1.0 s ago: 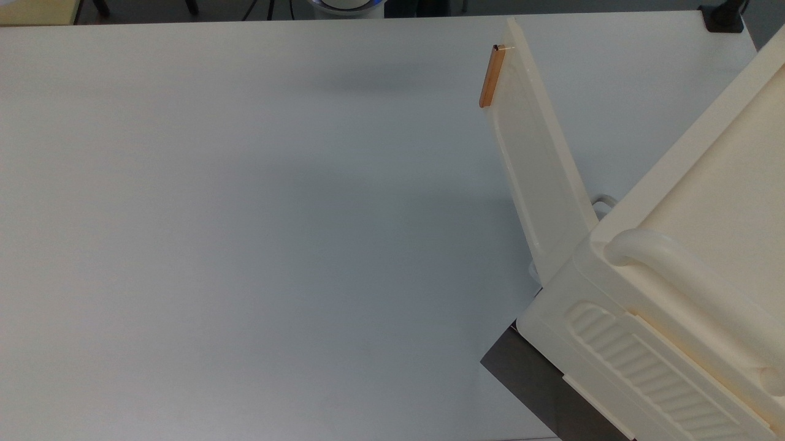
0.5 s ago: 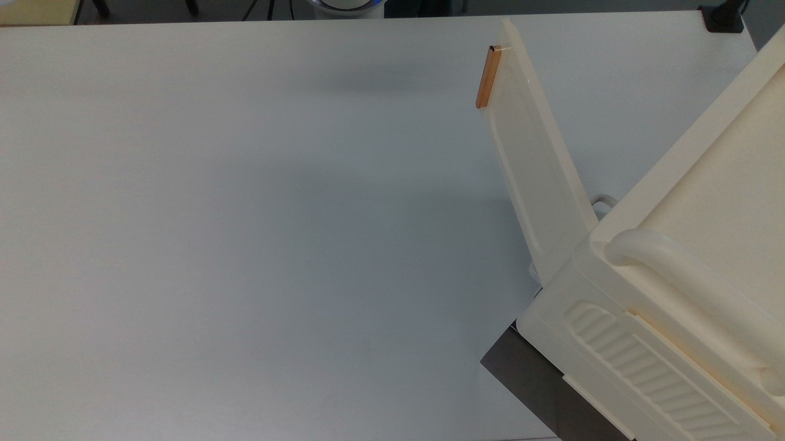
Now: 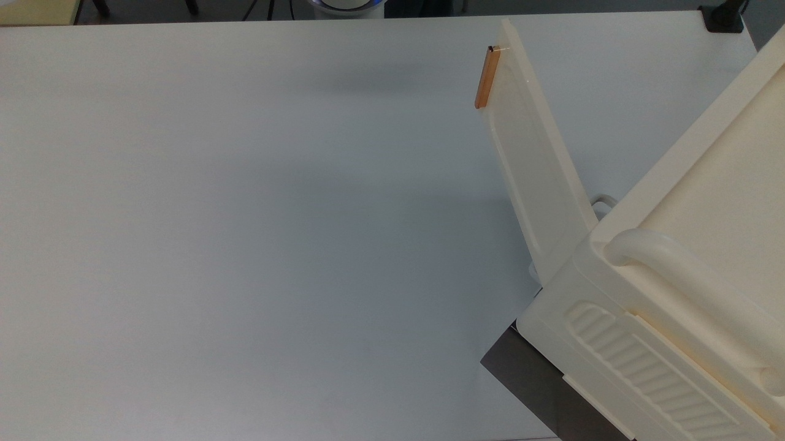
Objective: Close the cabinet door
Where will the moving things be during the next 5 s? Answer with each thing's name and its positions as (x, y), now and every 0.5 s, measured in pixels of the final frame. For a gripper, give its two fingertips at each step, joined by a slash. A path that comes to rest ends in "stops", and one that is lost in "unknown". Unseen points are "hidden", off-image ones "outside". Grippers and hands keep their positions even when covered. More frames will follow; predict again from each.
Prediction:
cream cabinet door with copper handle: (535, 162) (535, 162) (534, 162) (534, 162) (532, 162) (532, 162) (559, 160) (591, 164) (619, 174) (636, 183) (642, 186)
black two-finger gripper: outside outside outside (307, 24)/(324, 24) (370, 44)/(382, 44) (433, 75)/(445, 76) (501, 79)/(514, 78) (564, 99)/(580, 98) (616, 129)/(633, 126) (650, 144)/(668, 139) (665, 143)/(684, 137)

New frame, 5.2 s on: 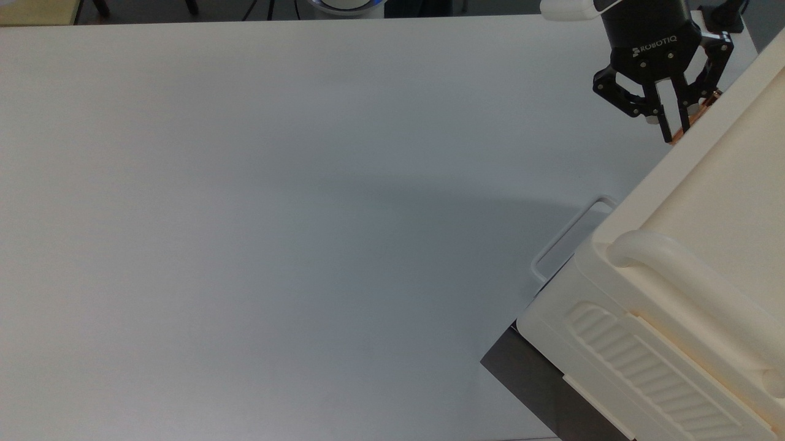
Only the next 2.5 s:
black two-finger gripper: (669, 142)/(688, 135) (617, 131)/(637, 129) (450, 78)/(473, 75) (318, 54)/(350, 55) (220, 33)/(282, 39) (196, 18)/(271, 24)

